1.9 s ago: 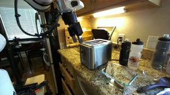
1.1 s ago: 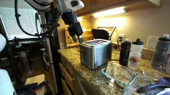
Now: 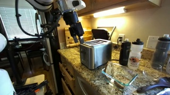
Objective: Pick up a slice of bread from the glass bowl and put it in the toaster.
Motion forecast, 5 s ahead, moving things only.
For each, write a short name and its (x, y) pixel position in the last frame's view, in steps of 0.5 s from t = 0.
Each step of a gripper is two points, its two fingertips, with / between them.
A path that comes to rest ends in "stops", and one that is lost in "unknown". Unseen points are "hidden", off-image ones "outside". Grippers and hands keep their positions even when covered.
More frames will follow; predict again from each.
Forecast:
gripper: (82, 43)/(77, 42) (85, 43)/(80, 43) (90, 45)/(84, 44) (94, 47)/(87, 47) (100, 49)/(92, 48) (104, 51)/(96, 49) (105, 54)/(97, 51) (106, 56)/(98, 54) (107, 60)/(99, 56) (109, 60)/(101, 57) (113, 61)/(103, 57)

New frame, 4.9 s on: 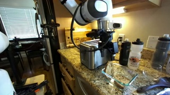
gripper: (112, 60)/(103, 57) (113, 62)/(104, 59) (117, 64)/(107, 60) (120, 67)/(110, 62) (121, 67)/(110, 62) (120, 67)/(109, 62) (119, 67)/(109, 62) (118, 70)/(108, 64) (116, 70)/(109, 65) (114, 69)/(111, 67) (113, 67)/(112, 67)

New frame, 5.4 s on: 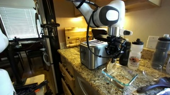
slice of bread: (111, 65) (109, 59) (107, 54) (105, 50) (103, 47) (100, 41) (93, 35) (91, 34) (92, 34) (93, 35) (94, 35)
gripper: (113, 63)/(112, 62) (112, 57)/(111, 56) (109, 51)/(107, 51) (106, 48)/(105, 47) (105, 44)/(103, 44) (102, 38)/(101, 38) (94, 32)/(93, 33) (91, 31)/(90, 31) (93, 33)/(92, 33) (94, 34)/(93, 34) (95, 32)/(93, 33)

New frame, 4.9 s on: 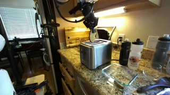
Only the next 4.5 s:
slice of bread: (94, 35) (93, 35) (93, 36) (93, 37) (93, 38) (94, 38) (95, 38) (95, 39) (96, 39) (97, 39)
gripper: (95, 33)/(93, 33) (94, 32)/(93, 32) (94, 33)/(93, 33) (95, 35)/(93, 35) (94, 36)/(93, 36) (95, 36)/(94, 36) (95, 36)/(94, 36) (96, 37)/(95, 37) (97, 36)/(96, 37) (98, 37)/(97, 37)

